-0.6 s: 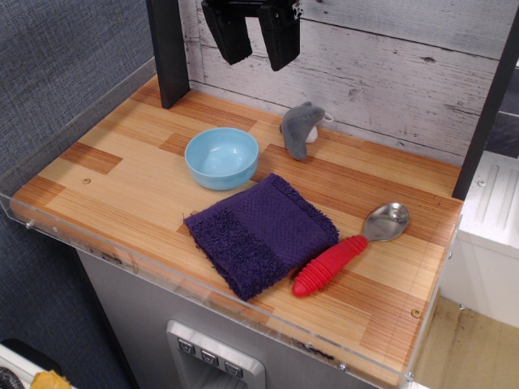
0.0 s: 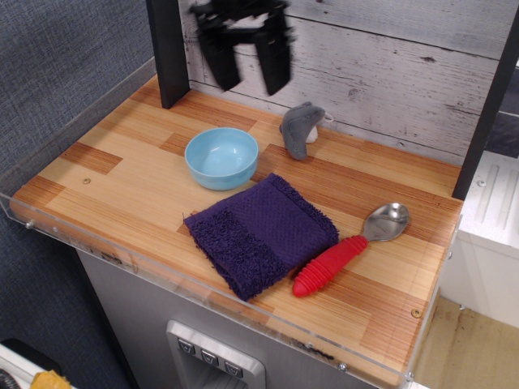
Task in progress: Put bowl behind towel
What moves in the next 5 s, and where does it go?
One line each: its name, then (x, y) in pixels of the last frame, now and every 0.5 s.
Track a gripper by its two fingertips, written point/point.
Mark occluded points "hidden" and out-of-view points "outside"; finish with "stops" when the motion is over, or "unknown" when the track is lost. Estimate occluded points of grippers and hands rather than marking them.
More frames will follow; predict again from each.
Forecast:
light blue bowl: (222, 158) (222, 158) (222, 158) (222, 158) (222, 158) (223, 158) (226, 158) (225, 136) (247, 76) (304, 75) (343, 124)
black robot gripper: (230, 87)/(277, 91) (189, 101)/(238, 100) (149, 116)/(199, 108) (140, 139)/(191, 128) (161, 161)/(210, 151) (179, 176)/(222, 170) (190, 176)/(204, 171) (188, 150)/(202, 146) (209, 91)/(223, 88) (262, 91)/(276, 87) (301, 136)/(313, 134)

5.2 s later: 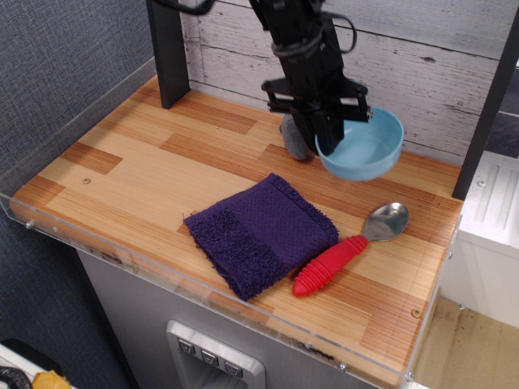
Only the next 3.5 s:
light blue bowl: (359, 143) (357, 154) (355, 165) stops
black robot gripper: (316, 154)/(328, 153) (315, 164)/(327, 163) (314, 173)/(326, 173) (301, 175)/(342, 181) (311, 151)/(359, 158) (316, 68)/(365, 72) (311, 44)/(360, 48) (308, 40)/(357, 44)

